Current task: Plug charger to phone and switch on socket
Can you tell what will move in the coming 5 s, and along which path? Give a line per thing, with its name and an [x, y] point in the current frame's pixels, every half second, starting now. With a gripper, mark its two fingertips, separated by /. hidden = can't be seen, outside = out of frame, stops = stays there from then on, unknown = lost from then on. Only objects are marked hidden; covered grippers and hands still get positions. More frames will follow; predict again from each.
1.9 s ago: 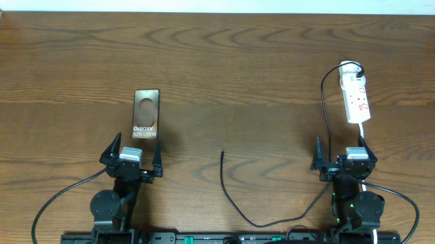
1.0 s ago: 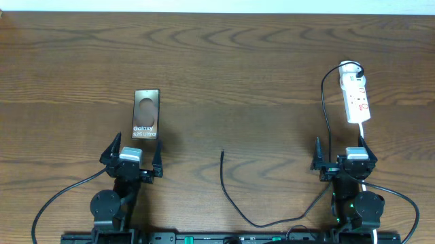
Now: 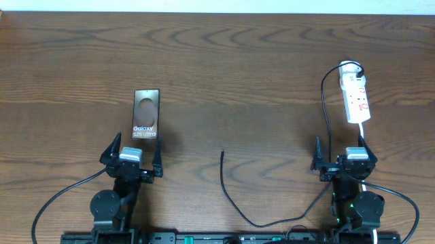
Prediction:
robot's left gripper: [124, 136]/[159, 143] [124, 136]/[159, 143] [124, 136]/[159, 143] [124, 136]/[159, 143] [112, 132]/[150, 137] [103, 83]/[143, 87] [122, 88]/[154, 90] [125, 94]/[157, 95] [128, 91]/[160, 92] [132, 104]/[162, 104] [129, 105]/[159, 104]

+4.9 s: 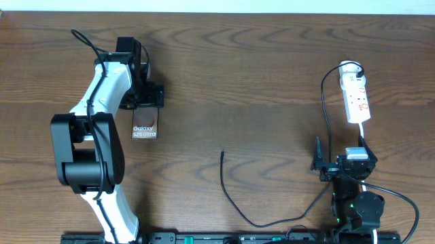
robot's left gripper: [129, 105]/[159, 105] [129, 107]/[159, 105] [130, 110]/[160, 108] [131, 113]/[160, 111] [131, 113]/[160, 112] stops

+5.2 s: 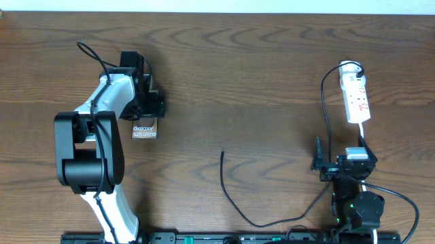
Galaxy S25 Ultra phone: [146, 114] [145, 114] [145, 114] [145, 114] [145, 114] [145, 114] [145, 114] [145, 114] [145, 115] [138, 99] [150, 92]
robot's left gripper: [134, 115]/[161, 115] [135, 115]/[159, 115] [135, 115]/[159, 115] [136, 115]/[158, 115] [136, 115]/[158, 115] [137, 115]/[158, 115] [137, 115]/[158, 115] [137, 115]/[158, 115] [137, 115]/[158, 115] [130, 94]/[153, 94] [139, 96]/[162, 91]

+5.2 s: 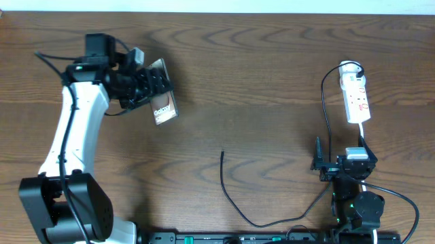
Galaxy S25 Ultra phone: [160, 92] [156, 81] [157, 77] [158, 77] [158, 77] [154, 82] [148, 93] [159, 96] [171, 98] [181, 99] [181, 100]
robot's left gripper: [153, 96]/[171, 87] [154, 88]/[156, 65] [160, 86]/[156, 59] [160, 86]/[156, 59] [160, 86]/[156, 59] [155, 88]/[153, 62] [149, 104]/[154, 79] [152, 105]/[156, 81] [171, 108]/[177, 84] [180, 108]/[184, 84] [181, 108]/[186, 84]
robot's right gripper: [318, 139]/[357, 137] [318, 139]/[357, 137] [318, 139]/[357, 137] [318, 139]/[357, 137] [321, 134]/[361, 133] [311, 113]/[349, 101] [270, 72]/[274, 65] [205, 99]/[211, 99] [189, 104]/[198, 101] [188, 102]/[192, 104] [181, 106]/[186, 107]

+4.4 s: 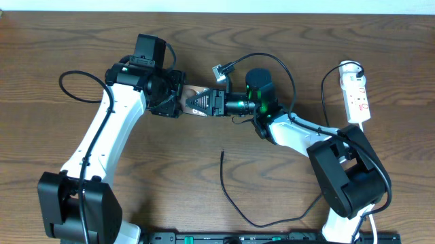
Galaxy S25 Ultra phone: [181, 99] [181, 99] [181, 100] [181, 100] [181, 100] [181, 100] [181, 100] [187, 98] [216, 85] [218, 74] [198, 74]
robot's left gripper: [180, 109]/[185, 84] [181, 108]/[186, 84] [181, 108]/[186, 84] [181, 110]/[186, 86] [178, 109]/[184, 86] [179, 110]/[184, 86] [179, 110]/[184, 86] [177, 115]/[184, 85] [171, 95]/[185, 69] [170, 83]/[177, 61] [172, 80]/[173, 57]
robot's right gripper: [187, 103]/[193, 104] [181, 106]/[186, 107] [183, 106]/[188, 108] [185, 102]/[189, 102] [183, 104]/[187, 104] [182, 103]/[184, 103] [183, 103]/[184, 103] [184, 103]/[184, 103] [216, 87]/[217, 87] [225, 70]/[225, 71] [200, 76]/[200, 76]

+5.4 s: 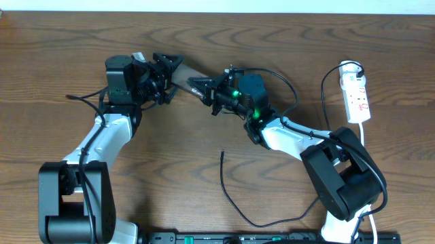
Galaxy S25 Ultra phone: [189, 79] [186, 75] [184, 75] [181, 78] [181, 78] [161, 80] [118, 87] [101, 96] stops
robot's left gripper: [178, 80]/[182, 57] [175, 76]/[177, 53] [176, 74]/[176, 53] [176, 68]/[177, 60] [176, 66]/[176, 65] [172, 67]/[172, 66] [96, 72]/[96, 71] [99, 76]/[98, 75] stops
robot's right gripper: [189, 81]/[189, 82] [189, 77]/[189, 78] [185, 79]/[185, 79] [183, 81]/[183, 81] [183, 81]/[183, 82] [183, 67]/[181, 95] [188, 69]/[194, 89] [186, 66]/[210, 76] [208, 105]/[239, 107] [211, 148]/[239, 153] [213, 158]/[234, 163]

